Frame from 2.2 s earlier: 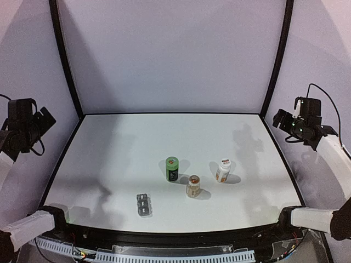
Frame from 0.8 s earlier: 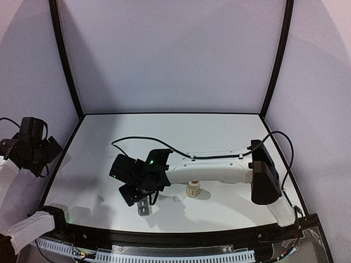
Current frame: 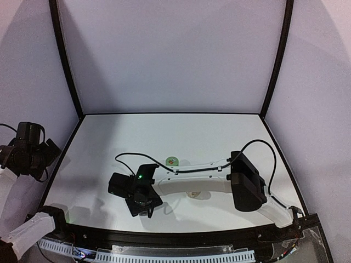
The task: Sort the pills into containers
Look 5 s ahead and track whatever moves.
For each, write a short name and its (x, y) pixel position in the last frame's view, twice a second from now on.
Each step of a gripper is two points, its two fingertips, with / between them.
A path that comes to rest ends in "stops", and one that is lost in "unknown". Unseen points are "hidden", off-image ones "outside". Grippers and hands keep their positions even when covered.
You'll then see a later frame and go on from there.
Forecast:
grey pill organizer: (143, 205) (143, 205) (146, 183) (142, 151) (134, 142) (131, 137) (129, 137) (128, 138) (127, 140) (127, 143) (126, 148)
left gripper: (49, 139)/(61, 151) (50, 139)/(61, 151) (72, 130)/(78, 143) (106, 121)/(109, 133) (118, 123)/(123, 131) (122, 123)/(125, 130) (122, 120)/(124, 126) (121, 122)/(123, 127) (122, 125)/(122, 128) (121, 128)/(122, 132) (121, 133)/(121, 137)
right gripper: (149, 213)/(134, 215) (147, 210)/(135, 213) (147, 187)/(140, 187) (138, 155)/(137, 149) (131, 146)/(130, 142) (128, 140)/(127, 136) (125, 139)/(124, 135) (123, 137)/(123, 133) (121, 136)/(121, 132) stops

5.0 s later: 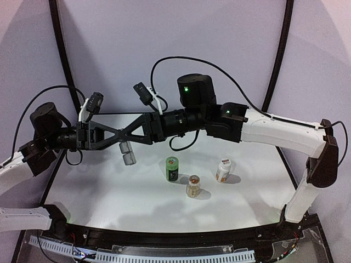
grey pill organizer: (126, 147) (124, 152) (117, 156) (114, 155) (115, 154) (113, 157) (111, 161) (133, 165) (146, 184) (151, 194) (152, 195)
left gripper: (121, 133)/(121, 136) (118, 136)/(119, 140) (111, 138)/(110, 145) (108, 137)/(106, 144) (109, 137)/(107, 144) (108, 140)/(104, 148) (107, 143)/(102, 152) (84, 132)/(84, 137) (66, 135)/(75, 142) (63, 140)/(75, 149) (64, 140)/(76, 148)
right gripper: (119, 136)/(119, 133) (119, 140)/(119, 136) (128, 136)/(127, 133) (138, 134)/(137, 130) (137, 138)/(136, 134) (130, 142)/(129, 138) (123, 145)/(122, 141) (139, 151)/(138, 148) (147, 174)/(144, 171) (148, 185)/(144, 182) (151, 178)/(147, 175)

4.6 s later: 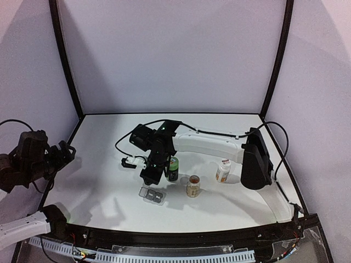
white pill bottle with orange label: (223, 171) (223, 171) (223, 171) (223, 171) (223, 171) (223, 171) (223, 172) (222, 169) (203, 161) (193, 157) (191, 157)
left gripper: (63, 141)/(75, 150) (64, 139)/(76, 148) (66, 137)/(79, 145) (74, 135)/(86, 144) (79, 133)/(91, 143) (81, 133)/(92, 143) (82, 133)/(94, 143) (96, 132)/(111, 142) (146, 137)/(159, 154) (170, 142)/(182, 160) (177, 146)/(189, 162)
right gripper: (149, 185)/(144, 182) (152, 175)/(148, 173) (168, 161)/(162, 157) (209, 160)/(201, 154) (226, 164)/(214, 164) (228, 167)/(216, 168) (228, 169)/(217, 171) (228, 166)/(217, 166) (214, 157)/(199, 154) (206, 154)/(190, 148) (203, 154)/(187, 146)

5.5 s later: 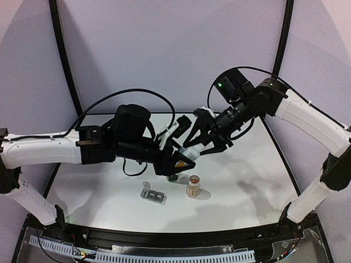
white pill bottle with orange label: (189, 156) (180, 155) (171, 138) (170, 129) (172, 130) (161, 117) (160, 113) (158, 109) (158, 108) (160, 111) (163, 115)
left gripper: (184, 150)/(195, 164) (176, 149)/(186, 164) (166, 133)/(176, 146) (163, 124)/(174, 135) (165, 125)/(176, 136) (156, 115)/(173, 123) (155, 112)/(172, 120) (154, 110)/(171, 116) (153, 110)/(170, 116) (150, 111)/(168, 123) (148, 112)/(167, 130)
right gripper: (200, 154)/(184, 145) (206, 144)/(192, 134) (203, 132)/(187, 117) (194, 129)/(179, 114) (184, 130)/(177, 119) (176, 116)/(177, 108) (167, 119)/(173, 109) (158, 122)/(168, 110) (153, 122)/(166, 110) (153, 118)/(168, 109) (153, 114)/(169, 107)

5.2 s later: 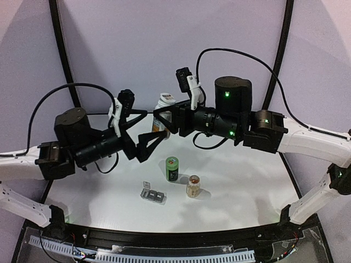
white pill bottle with orange label: (163, 116) (155, 135) (151, 140) (148, 140) (147, 136) (146, 132) (145, 128) (158, 134) (155, 136) (151, 144) (148, 141)
left gripper: (147, 113)/(167, 133) (145, 137)/(152, 162) (144, 144)/(152, 166) (144, 146)/(156, 163) (143, 143)/(157, 159) (143, 139)/(157, 155) (142, 135)/(156, 152) (119, 124)/(127, 134) (127, 127)/(140, 126) (134, 127)/(149, 124) (134, 127)/(149, 124)
right gripper: (154, 113)/(170, 107) (148, 135)/(161, 116) (144, 140)/(156, 119) (140, 142)/(153, 119) (139, 141)/(152, 119) (137, 140)/(151, 118) (135, 138)/(150, 116) (148, 144)/(163, 125) (145, 144)/(161, 127) (142, 152)/(157, 136) (139, 149)/(154, 133)

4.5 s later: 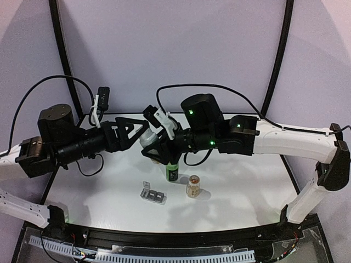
white pill bottle with orange label: (151, 144) (148, 141) (146, 143) (145, 148) (144, 151) (142, 148) (141, 148) (139, 150) (139, 158) (149, 167) (162, 172)
left gripper: (134, 127)/(149, 124) (134, 127)/(149, 124) (133, 128)/(149, 124) (132, 128)/(148, 124) (131, 128)/(146, 124) (133, 130)/(147, 129) (133, 131)/(147, 131) (132, 133)/(146, 132) (136, 127)/(150, 126) (117, 129)/(126, 128) (116, 162)/(134, 176)
right gripper: (142, 152)/(157, 136) (139, 149)/(154, 133) (137, 151)/(152, 135) (136, 157)/(151, 140) (135, 161)/(150, 144) (133, 157)/(149, 141) (132, 157)/(147, 141) (130, 159)/(145, 142) (131, 165)/(146, 150) (142, 174)/(155, 158) (154, 179)/(167, 163)

